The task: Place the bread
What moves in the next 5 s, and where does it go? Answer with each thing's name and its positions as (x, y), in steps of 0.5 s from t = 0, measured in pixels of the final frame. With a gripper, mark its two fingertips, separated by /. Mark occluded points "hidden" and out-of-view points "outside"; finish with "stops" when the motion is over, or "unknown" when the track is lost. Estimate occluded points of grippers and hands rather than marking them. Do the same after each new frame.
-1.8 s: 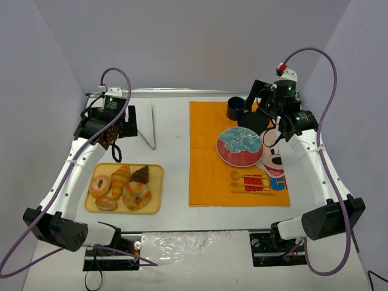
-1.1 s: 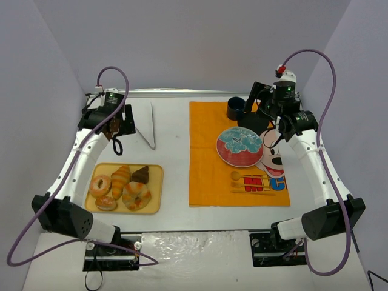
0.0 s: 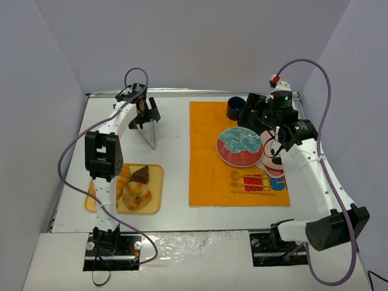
metal tongs: (144, 125) (144, 125) (144, 125) (144, 125) (145, 124) (145, 126) (146, 129) hidden hidden hidden (147, 133)
left gripper: (130, 103)/(151, 98) (130, 108)/(151, 102) (132, 111)/(152, 106) (135, 111)/(154, 106) (137, 110)/(154, 105) (140, 110)/(152, 107) (142, 112)/(148, 111) (142, 109)/(148, 108) (142, 105)/(149, 105) (143, 107)/(150, 107) (145, 115)/(154, 115)
right gripper: (241, 122)/(278, 130) (240, 122)/(278, 130) (240, 122)/(277, 130) (239, 123)/(276, 131) (238, 124)/(276, 131) (237, 125)/(275, 131) (237, 125)/(275, 132) (237, 126)/(275, 133) (237, 128)/(275, 133) stops

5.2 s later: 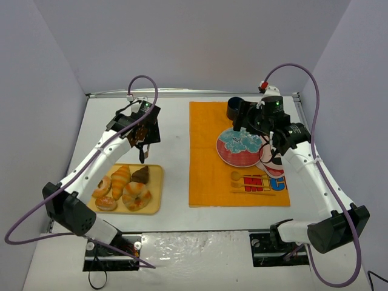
metal tongs: (147, 133) (144, 166) (143, 173) (143, 180) (144, 182) (145, 185) (145, 186) (143, 178) (144, 171) (153, 158) (172, 143)
left gripper: (145, 119)/(155, 119) (142, 149)/(153, 148) (141, 158)/(153, 157) (140, 167)/(153, 166) (140, 170)/(156, 169) (140, 171)/(153, 170) (140, 171)/(152, 170) (139, 162)/(150, 162) (141, 154)/(152, 154) (149, 143)/(160, 143) (168, 127)/(179, 128)
right gripper: (236, 130)/(273, 135) (237, 130)/(274, 136) (237, 130)/(275, 136) (238, 130)/(275, 136) (238, 130)/(275, 136) (238, 130)/(275, 136) (238, 130)/(275, 136) (238, 130)/(275, 136) (238, 130)/(276, 136) (242, 130)/(280, 137) (251, 129)/(290, 139)

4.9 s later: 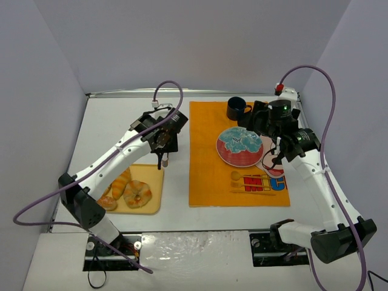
metal tongs: (168, 144) (196, 132) (223, 136) (231, 141) (233, 141) (232, 140) (188, 123) (161, 119) (155, 130) (155, 135) (155, 136)
left gripper: (164, 129)/(175, 129) (193, 117)/(204, 119) (224, 122)/(233, 127) (232, 126)/(241, 132) (234, 126)/(245, 133) (233, 124)/(246, 133) (187, 107)/(198, 110) (157, 103)/(168, 103) (147, 113)/(163, 112) (144, 116)/(164, 116) (139, 106)/(162, 105)
right gripper: (249, 130)/(288, 138) (262, 128)/(301, 141) (274, 134)/(311, 149) (274, 135)/(311, 151) (274, 135)/(311, 151) (274, 135)/(310, 151) (272, 136)/(309, 151) (271, 136)/(307, 151) stops

